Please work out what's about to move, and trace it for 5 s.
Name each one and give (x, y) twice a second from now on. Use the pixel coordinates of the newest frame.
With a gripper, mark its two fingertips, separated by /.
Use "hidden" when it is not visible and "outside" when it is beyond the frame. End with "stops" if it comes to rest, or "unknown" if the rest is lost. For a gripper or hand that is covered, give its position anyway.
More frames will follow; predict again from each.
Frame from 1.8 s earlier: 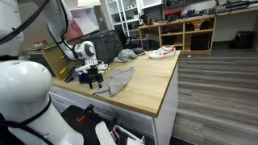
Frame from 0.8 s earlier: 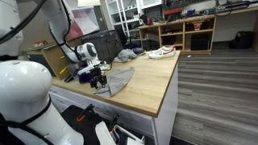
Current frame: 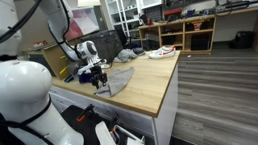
gripper: (105, 88)/(99, 90) (101, 89)/(99, 89) (99, 86)/(98, 86) (99, 80)/(98, 80) (94, 82)/(93, 82) (95, 83)/(90, 83) (93, 83)/(85, 82) (91, 86)/(84, 85) (90, 88)/(87, 88) (88, 84)/(88, 84) (89, 78)/(89, 78)

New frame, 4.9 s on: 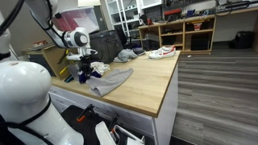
grey towel: (110, 81) (111, 82) (112, 82) (112, 83) (113, 85) (115, 87) (116, 88) stops
gripper: (89, 79)/(88, 79) (100, 80)/(100, 80) (109, 80)/(109, 80) (115, 83)/(115, 83) (122, 90)/(122, 90) (128, 97)/(128, 97) (127, 98)/(128, 96) (121, 88)/(121, 85) (127, 79)/(122, 77) (127, 79)/(122, 78) (130, 78)/(124, 77)

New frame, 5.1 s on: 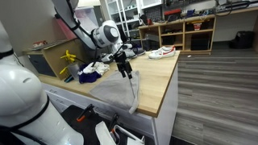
grey towel: (117, 89) (117, 89) (117, 89) (117, 89) (117, 89) (118, 89) (118, 88) (121, 87) (124, 86) stops
gripper: (131, 78)/(125, 77) (138, 78)/(131, 76) (141, 79)/(135, 76) (139, 78)/(135, 74) (139, 80)/(135, 76) (138, 80)/(135, 77) (137, 78)/(136, 77) (140, 77)/(140, 76) (145, 73)/(144, 73) (147, 72)/(143, 70) (141, 66)/(139, 65)

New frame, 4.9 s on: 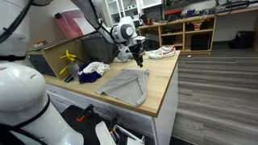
gripper: (142, 67)/(139, 65) (133, 68)/(133, 68) (127, 73)/(127, 73) (124, 73)/(124, 73) (120, 72)/(120, 72) (117, 73)/(117, 72) (115, 73)/(115, 73) (116, 73)/(115, 72) (128, 72)/(126, 69) (130, 76)/(132, 71) (131, 77)/(134, 72)

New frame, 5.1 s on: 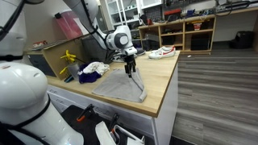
gripper: (131, 77)/(134, 72) (133, 77)/(136, 72) (135, 76)/(136, 74) (133, 76)/(136, 73) (132, 75)/(134, 73) (133, 75)/(133, 75) (136, 69)/(136, 69) (134, 72)/(135, 69) (134, 75)/(137, 70) stops

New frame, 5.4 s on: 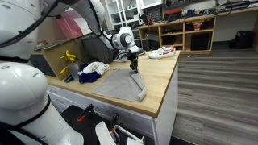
grey towel: (122, 85) (122, 85) (122, 84) (123, 84) (125, 83) (126, 83) (127, 83) (129, 84) (129, 84) (129, 86) (129, 88)
gripper: (136, 73)/(137, 72) (137, 72)/(137, 71) (139, 69)/(140, 69) (147, 69)/(148, 68) (156, 69)/(156, 68) (155, 65)/(156, 65) (152, 62)/(153, 61) (150, 62)/(151, 59) (142, 72)/(144, 69) (136, 87)/(138, 84) (141, 90)/(141, 90)

